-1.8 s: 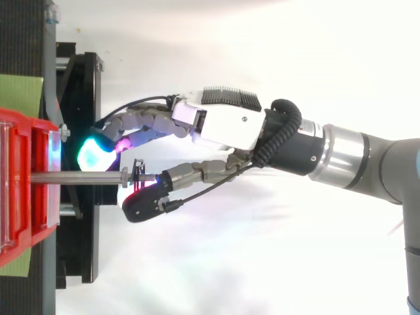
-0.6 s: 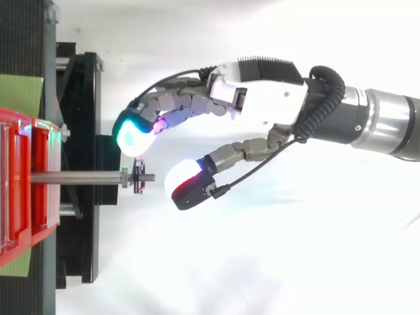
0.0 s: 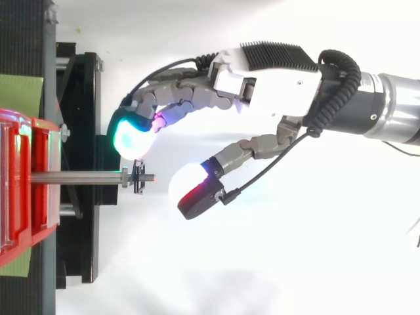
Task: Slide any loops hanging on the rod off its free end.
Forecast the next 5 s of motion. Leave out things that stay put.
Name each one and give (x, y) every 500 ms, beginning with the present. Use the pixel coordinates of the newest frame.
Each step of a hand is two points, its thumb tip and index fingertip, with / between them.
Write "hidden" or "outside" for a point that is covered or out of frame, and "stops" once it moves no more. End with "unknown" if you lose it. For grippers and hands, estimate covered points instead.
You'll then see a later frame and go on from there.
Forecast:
black rectangular loop: (142, 177) (142, 179) (147, 184) (149, 187) (152, 189) (168, 198) (193, 201) (218, 204) (227, 212) (225, 222) (228, 224)
black rectangular loop: (138, 177) (138, 177) (143, 184) (145, 186) (149, 188) (166, 197) (191, 200) (216, 202) (225, 210) (224, 219) (226, 222)
black rectangular loop: (135, 175) (135, 176) (140, 181) (143, 183) (147, 185) (164, 195) (189, 197) (214, 199) (224, 204) (223, 212) (227, 217)
robot hand with glowing fingertips: (173, 200)/(131, 157) (159, 207)/(125, 169) (156, 215)/(133, 180) (154, 216)/(139, 185) (156, 216)/(146, 188) (172, 224)/(163, 198) (198, 227)/(188, 201) (223, 231)/(212, 204) (233, 237)/(221, 210) (232, 244)/(219, 218) (236, 253)/(221, 223)

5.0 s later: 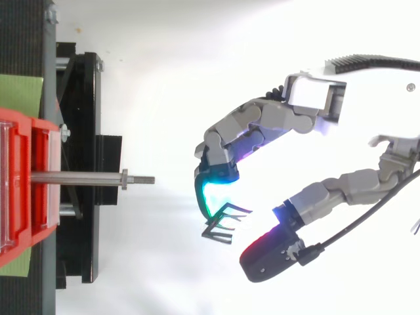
black rectangular loop: (228, 224) (226, 226) (240, 234) (245, 234) (246, 235) (249, 235) (252, 233) (253, 227) (256, 229) (257, 229) (259, 223)
black rectangular loop: (226, 222) (221, 231) (226, 244) (170, 227) (162, 226) stops
black rectangular loop: (227, 217) (224, 219) (224, 245) (177, 230) (171, 228) stops
robot hand with glowing fingertips: (236, 253)/(221, 223) (234, 251)/(222, 225) (237, 258)/(226, 228) (236, 256)/(226, 230) (236, 256)/(227, 231) (237, 255)/(231, 231) (238, 248)/(235, 230) (242, 248)/(237, 230) (242, 248)/(237, 228) (241, 245)/(237, 226) (249, 249)/(241, 227)

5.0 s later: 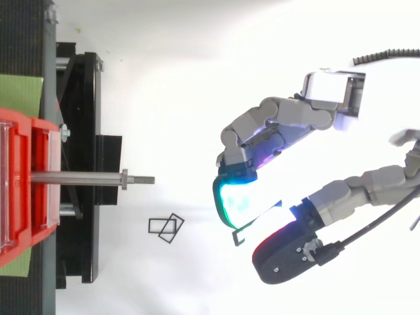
black rectangular loop: (259, 223) (262, 224) (264, 224) (263, 224) (263, 225) (263, 226) (263, 225) (262, 230) (264, 238) (265, 240) (266, 236)
robot hand with glowing fingertips: (249, 249)/(241, 227) (252, 252)/(245, 228) (256, 256)/(247, 228) (257, 258)/(247, 228) (254, 253)/(246, 229) (251, 249)/(246, 230) (251, 248)/(246, 229) (250, 254)/(244, 234) (247, 252)/(243, 236) (245, 248)/(244, 236) (243, 240)/(244, 234)

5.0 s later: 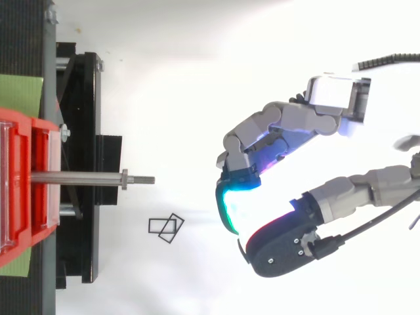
black rectangular loop: (266, 236) (266, 236) (266, 230) (266, 230) (266, 230) (266, 230) (281, 213) (300, 192) (316, 186) (325, 186) (322, 189)
robot hand with glowing fingertips: (243, 240)/(244, 234) (243, 240)/(244, 234) (243, 232)/(245, 228) (243, 232)/(245, 228) (243, 232)/(245, 228) (243, 232)/(245, 228) (257, 217)/(258, 214) (275, 197)/(276, 196) (295, 194)/(292, 192) (307, 195)/(301, 193) (306, 198)/(297, 195)

